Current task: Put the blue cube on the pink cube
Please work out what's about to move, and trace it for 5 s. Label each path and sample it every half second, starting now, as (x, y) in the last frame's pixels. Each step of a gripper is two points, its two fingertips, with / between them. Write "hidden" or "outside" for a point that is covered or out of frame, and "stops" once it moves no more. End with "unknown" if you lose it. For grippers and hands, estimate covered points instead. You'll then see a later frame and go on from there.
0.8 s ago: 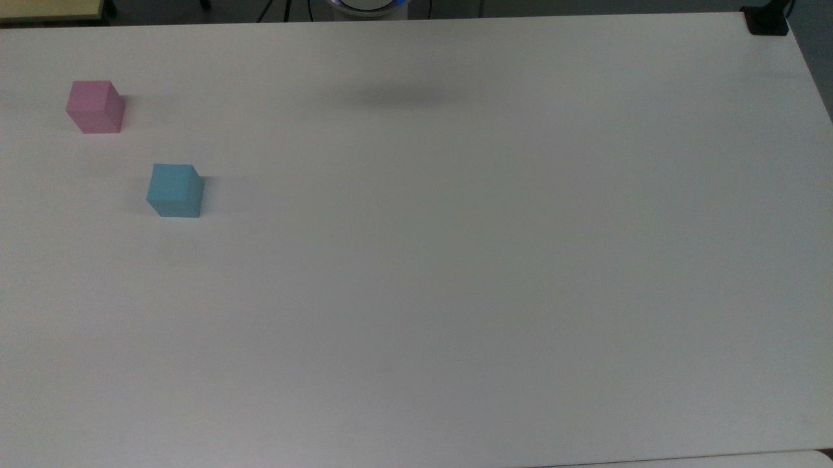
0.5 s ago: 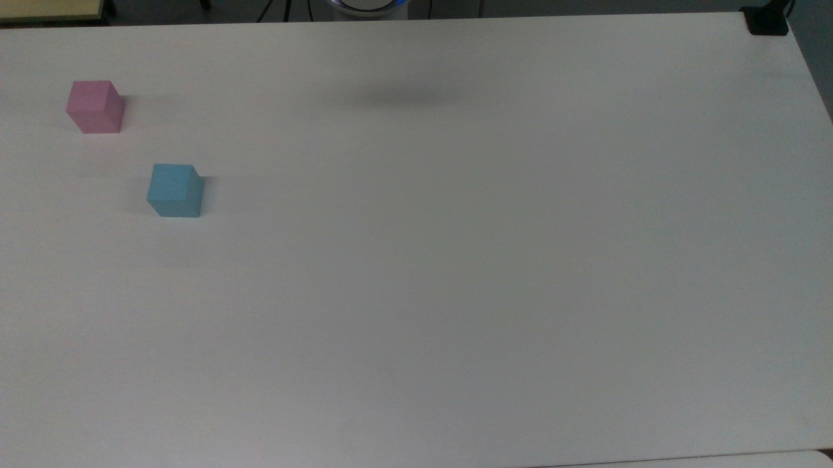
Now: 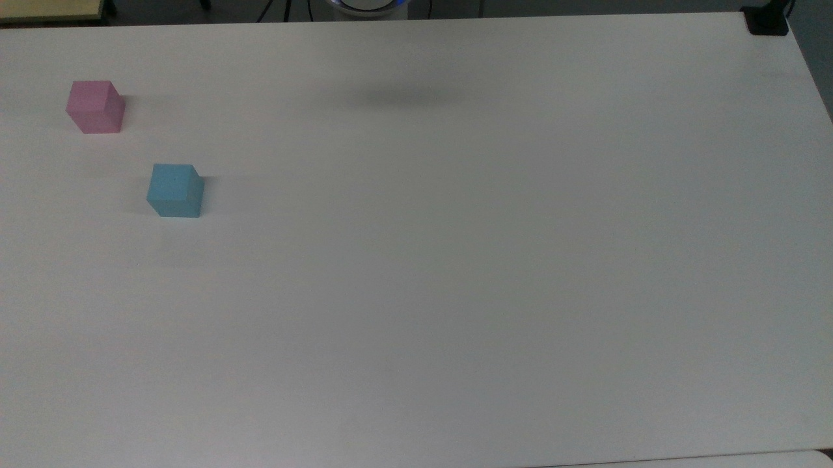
blue cube: (176, 190) (176, 190) (176, 190) (176, 190) (176, 190) (176, 190) (176, 190) (165, 188) (126, 143) (86, 79) (69, 65)
black robot gripper: outside outside outside (125, 31)/(208, 23) (115, 113)/(190, 111) (120, 167)/(186, 168) (135, 183)/(197, 183) (138, 182)/(188, 184) (104, 136)/(150, 140) (63, 73)/(110, 77) (46, 58)/(93, 63)

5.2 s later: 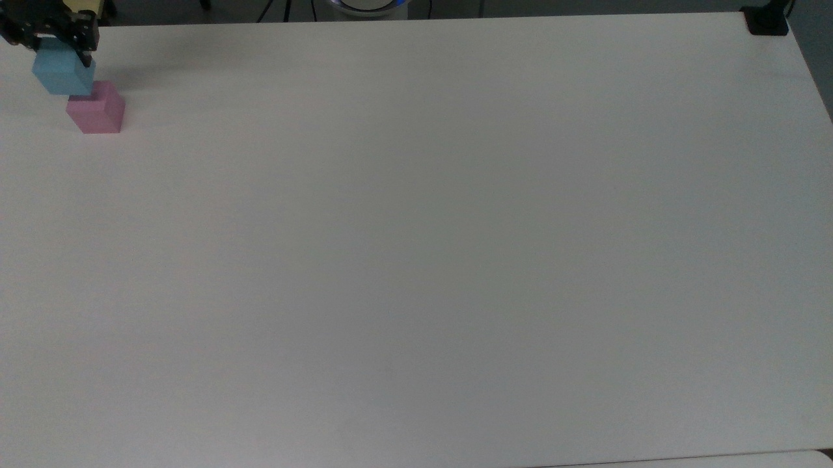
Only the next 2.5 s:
blue cube: (64, 66) (70, 73) (68, 86) stops
black robot gripper: (40, 60)/(87, 65) (47, 67)/(93, 72) (42, 79)/(96, 86) (38, 70)/(100, 79) (66, 45)/(129, 62) (137, 19)/(201, 45)

